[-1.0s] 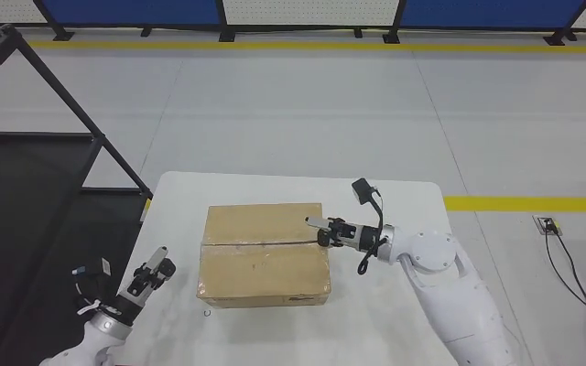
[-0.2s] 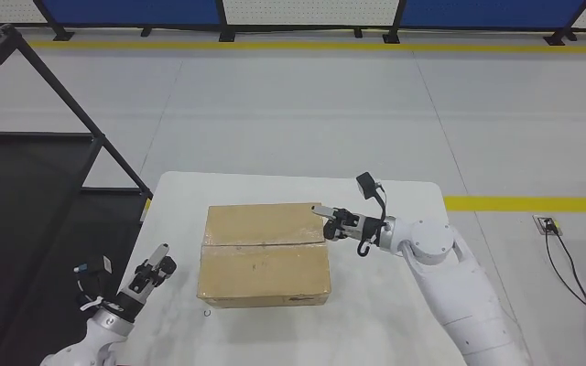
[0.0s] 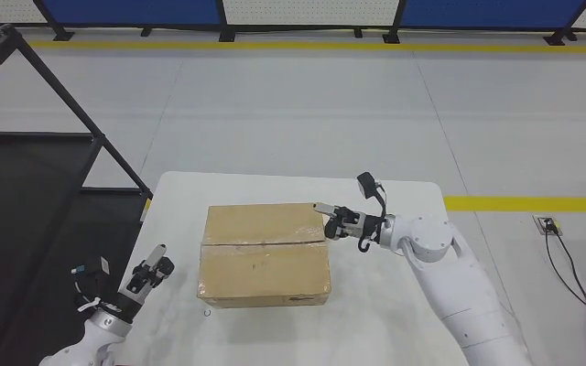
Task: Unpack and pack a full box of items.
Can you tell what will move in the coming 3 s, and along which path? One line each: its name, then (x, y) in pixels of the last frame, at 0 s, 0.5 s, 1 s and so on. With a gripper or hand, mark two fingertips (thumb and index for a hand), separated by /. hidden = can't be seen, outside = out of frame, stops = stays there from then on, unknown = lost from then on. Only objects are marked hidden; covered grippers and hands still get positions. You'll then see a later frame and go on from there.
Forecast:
robot's left gripper: (165, 261)/(161, 246) (167, 260)/(164, 245) (162, 262)/(157, 247) (155, 265)/(148, 250) (152, 269)/(144, 254) (152, 268)/(144, 253) (149, 265)/(140, 249)
robot's right gripper: (315, 206)/(328, 228) (313, 210)/(327, 234) (298, 207)/(313, 227) (266, 214)/(288, 233) (231, 223)/(259, 238) (246, 205)/(257, 209) (319, 200)/(315, 186)

